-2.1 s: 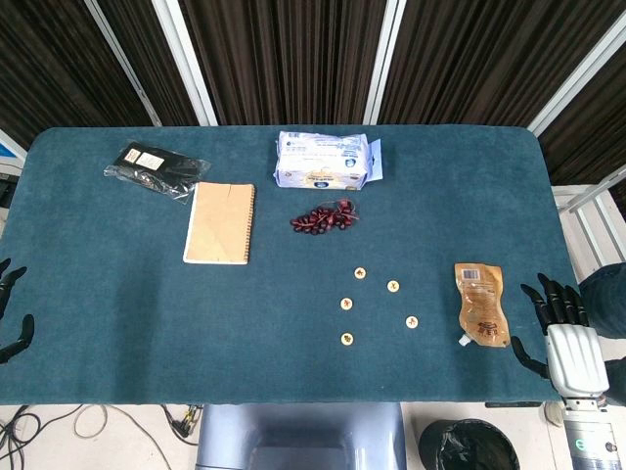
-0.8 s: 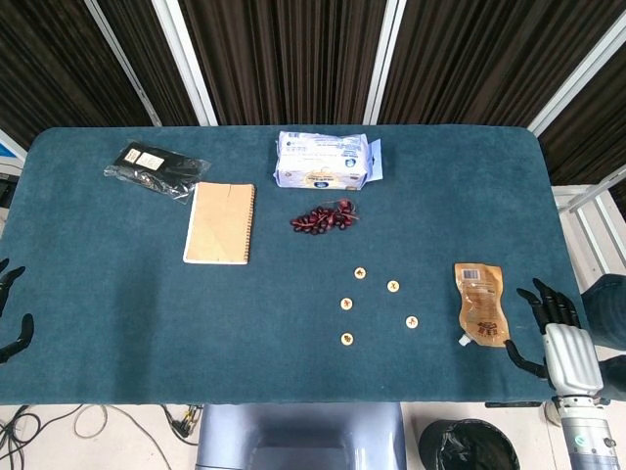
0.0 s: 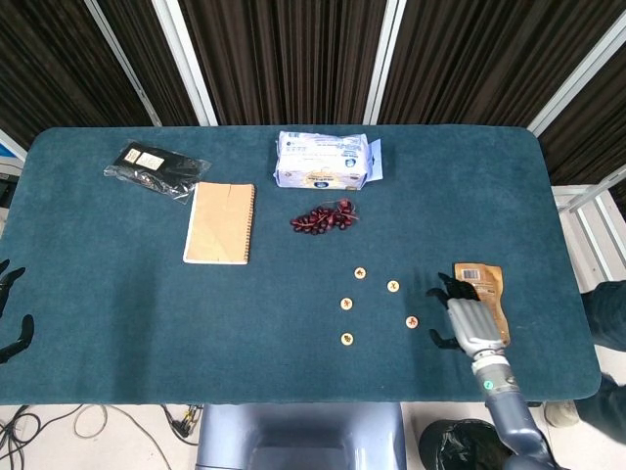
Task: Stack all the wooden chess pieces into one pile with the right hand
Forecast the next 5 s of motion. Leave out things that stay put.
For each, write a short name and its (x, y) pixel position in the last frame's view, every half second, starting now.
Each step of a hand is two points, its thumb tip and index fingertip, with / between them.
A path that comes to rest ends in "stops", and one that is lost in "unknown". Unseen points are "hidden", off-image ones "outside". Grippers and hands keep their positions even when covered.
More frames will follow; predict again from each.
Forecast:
wooden chess piece with red character: (412, 322) (412, 322) (412, 322) (412, 322) (412, 321) (412, 321) (412, 322) (411, 318) (402, 303) (386, 283) (390, 287)
right robot hand: (431, 331)/(427, 294) (404, 332)/(399, 303) (408, 332)/(405, 311) (410, 329)/(408, 313) (411, 328)/(410, 314) (411, 328)/(410, 314) (411, 328)/(410, 315) (411, 325)/(409, 311) (402, 311)/(400, 296) (386, 291)/(384, 276) (391, 294)/(388, 280)

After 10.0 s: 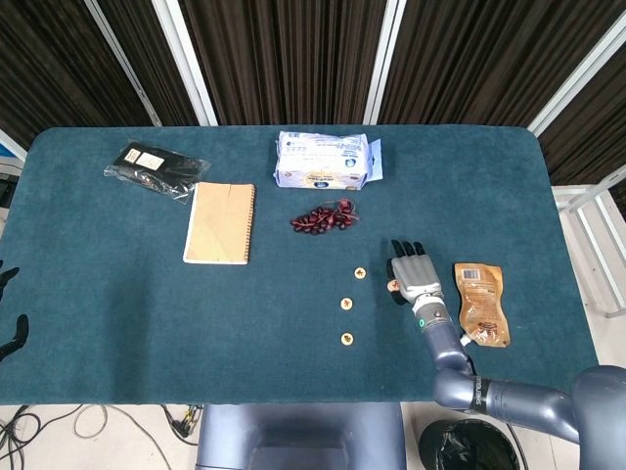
wooden chess piece with dark character: (360, 273) (360, 273) (360, 273) (360, 273) (360, 273) (360, 273) (359, 274) (370, 272) (387, 277) (394, 282) (397, 284)
right robot hand: (394, 293)/(390, 277) (376, 288)/(371, 272) (363, 281)/(359, 264) (361, 280)/(358, 266) (362, 280)/(358, 266) (361, 280)/(358, 266) (361, 281)/(358, 267) (372, 279)/(368, 264) (389, 284)/(385, 270) (396, 289)/(393, 275) (399, 291)/(396, 276)

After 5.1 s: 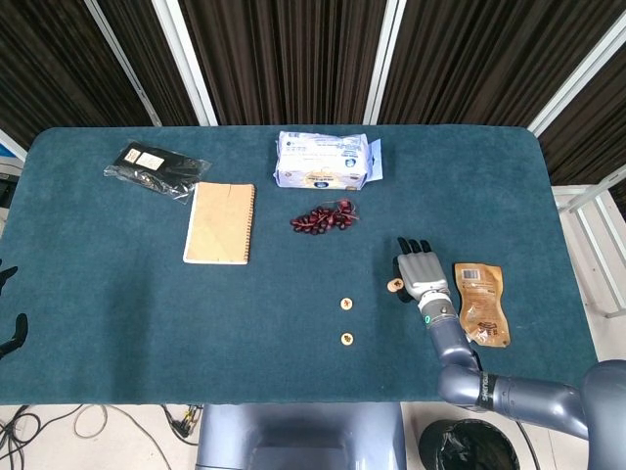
right robot hand: (399, 291)/(396, 276) (399, 291)/(396, 276) (399, 291)/(396, 276) (398, 291)/(395, 276) (388, 292)/(384, 274) (371, 298)/(364, 279) (351, 309)/(343, 288) (350, 311)/(343, 292) (350, 313)/(343, 295) (351, 314)/(345, 299) (351, 314)/(346, 300)

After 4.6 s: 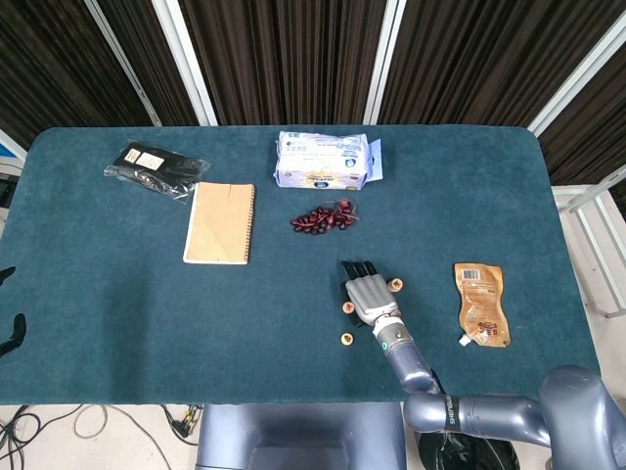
wooden chess piece with red character: (348, 307) (349, 307) (376, 287) (395, 282) (399, 283) (400, 284) (401, 283) (401, 283) (401, 283) hidden (401, 283)
right robot hand: (351, 314)/(345, 300) (351, 314)/(346, 301) (377, 294)/(373, 280) (396, 290)/(393, 275) (400, 291)/(397, 276) (401, 292)/(398, 277) (401, 292)/(398, 277) (399, 292)/(396, 276) (398, 292)/(394, 276) (387, 298)/(380, 277) (372, 333)/(362, 311)

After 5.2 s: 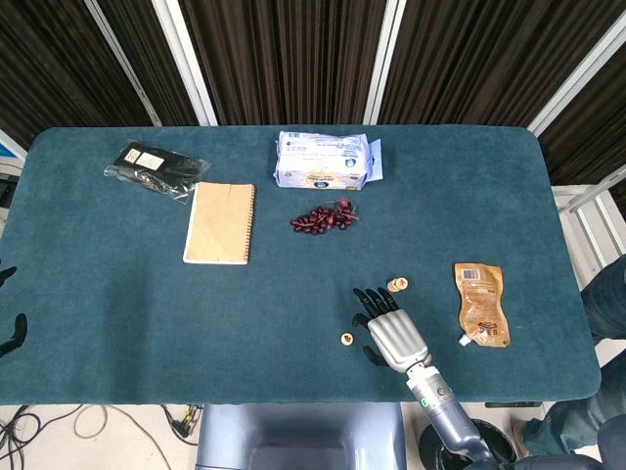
wooden chess piece with dark character: (347, 339) (347, 339) (347, 339) (347, 339) (347, 339) (347, 339) (348, 338) (355, 325) (373, 303) (394, 281) (398, 279)
right robot hand: (366, 348)/(354, 324) (357, 352)/(345, 328) (352, 350)/(341, 328) (351, 347)/(343, 329) (350, 347)/(343, 331) (349, 347)/(344, 332) (351, 345)/(346, 331) (357, 332)/(352, 318) (376, 310)/(371, 296) (396, 289)/(392, 274) (401, 286)/(397, 271)

